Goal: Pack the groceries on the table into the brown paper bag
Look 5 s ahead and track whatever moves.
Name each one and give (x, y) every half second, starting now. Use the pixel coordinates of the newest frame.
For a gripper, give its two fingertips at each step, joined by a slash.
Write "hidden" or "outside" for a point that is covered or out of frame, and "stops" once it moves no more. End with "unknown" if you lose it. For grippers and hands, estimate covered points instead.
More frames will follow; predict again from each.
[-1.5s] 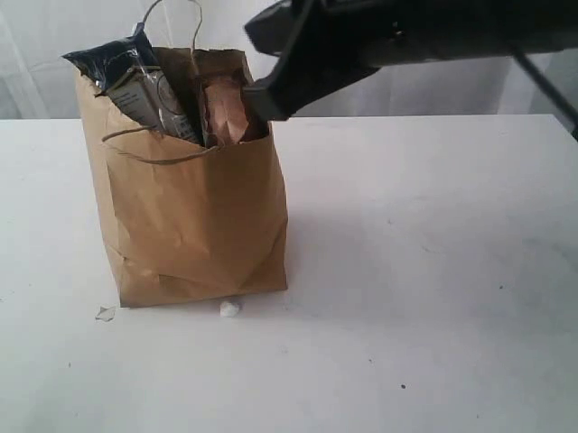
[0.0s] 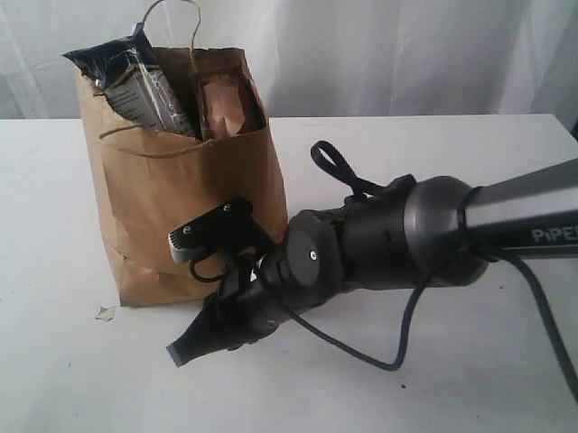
robot's right gripper: (209, 328)/(227, 315) (196, 321)/(233, 295) (208, 317)/(229, 303) (221, 343)/(225, 341) (223, 368)/(226, 366) (195, 411)/(200, 408) (39, 234)/(46, 233) (186, 30)/(191, 29) (153, 52)/(186, 40) outside outside

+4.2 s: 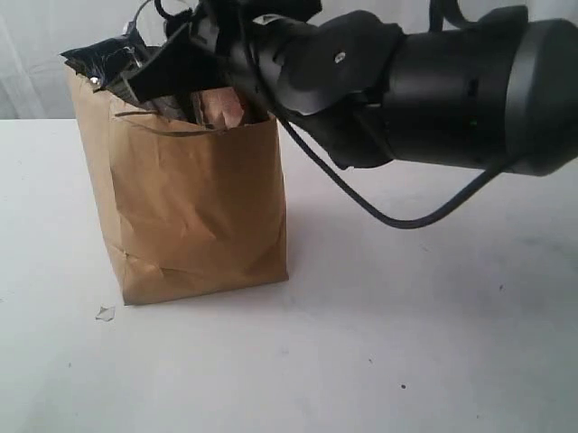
robot's right gripper: (177, 25)/(209, 8) outside outside (556, 44)/(556, 44) outside outside outside outside outside stops

